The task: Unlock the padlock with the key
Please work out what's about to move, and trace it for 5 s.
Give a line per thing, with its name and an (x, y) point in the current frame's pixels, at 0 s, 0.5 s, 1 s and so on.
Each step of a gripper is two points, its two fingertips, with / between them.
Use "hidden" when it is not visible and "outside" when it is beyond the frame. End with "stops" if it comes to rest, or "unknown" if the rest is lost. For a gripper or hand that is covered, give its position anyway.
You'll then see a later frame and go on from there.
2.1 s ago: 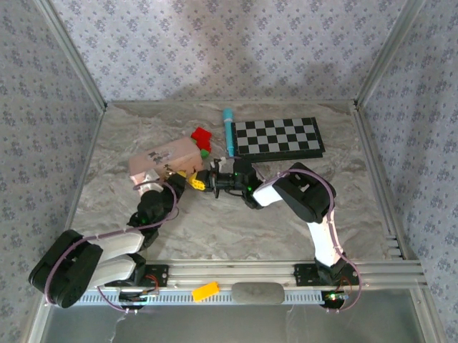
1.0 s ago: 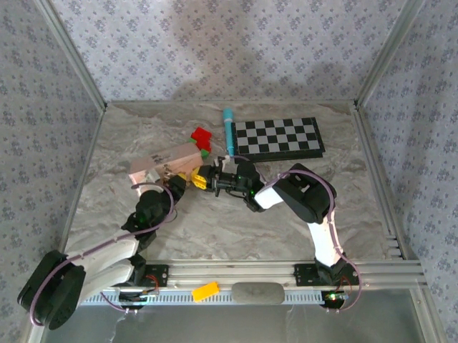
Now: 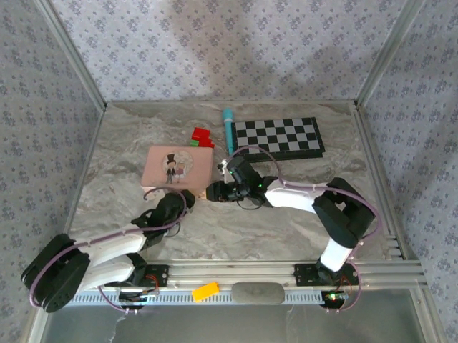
small silver key: (198, 195) hidden hidden hidden hidden hidden hidden hidden hidden (187, 210) (183, 211)
robot's left gripper: (178, 206)/(188, 195) (150, 201)/(159, 184) (136, 195)/(145, 175) (135, 190)/(143, 170) (135, 189)/(143, 170) (137, 188)/(144, 170) (139, 195)/(147, 179) (140, 196)/(148, 179) (146, 196)/(153, 180) (163, 205)/(167, 196) (169, 201)/(173, 194)
robot's right gripper: (206, 195)/(213, 195) (194, 207)/(203, 202) (177, 216)/(189, 206) (185, 215)/(194, 204) (184, 206)/(187, 203) (194, 204)/(194, 204) (184, 209)/(193, 201) (183, 206)/(191, 198) (186, 205)/(191, 201) (185, 204)/(189, 201) (182, 205)/(185, 203)

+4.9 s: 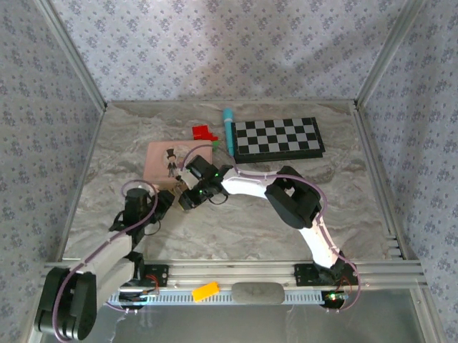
pink tin box: (177, 165) (178, 165) (179, 164) (180, 164) (178, 162) (177, 160) (171, 164) (168, 164) stops
brass padlock: (180, 197) (177, 199) (177, 198) (182, 196) (182, 194) (180, 192) (173, 197) (170, 197) hidden hidden hidden
small silver key: (185, 211) (178, 212) (178, 211) (190, 206) (190, 204) (187, 201) (179, 207) (176, 204) hidden hidden hidden
robot's left gripper: (168, 202)/(172, 195) (171, 193)/(175, 187) (170, 190)/(174, 186) (174, 193)/(178, 189) (175, 194)/(180, 189) (177, 190)/(179, 188) (170, 194)/(170, 193) (164, 192)/(165, 192) (156, 190)/(156, 190) (146, 188)/(146, 188) (159, 196)/(159, 195)
robot's right gripper: (182, 205)/(186, 203) (183, 205)/(185, 203) (190, 189)/(194, 187) (207, 159)/(215, 156) (200, 159)/(211, 157) (200, 157)/(211, 155) (198, 159)/(209, 158) (197, 160)/(209, 159) (194, 163)/(205, 163) (194, 162)/(205, 163) (198, 154)/(211, 153)

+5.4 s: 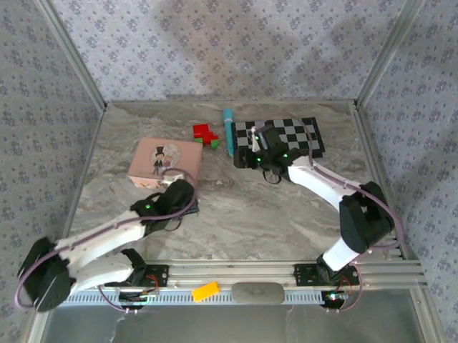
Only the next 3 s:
robot's left gripper: (192, 198)/(192, 198) (226, 195)/(226, 195) (223, 193)/(233, 194) (198, 162)/(219, 162) (115, 163)/(138, 153) (103, 177)/(124, 167) (116, 167)/(137, 162)
robot's right gripper: (236, 158)/(252, 158) (280, 163)/(297, 167) (292, 167)/(309, 172) (308, 166)/(328, 169) (308, 162)/(329, 163) (310, 163)/(334, 166) (310, 162)/(335, 165)

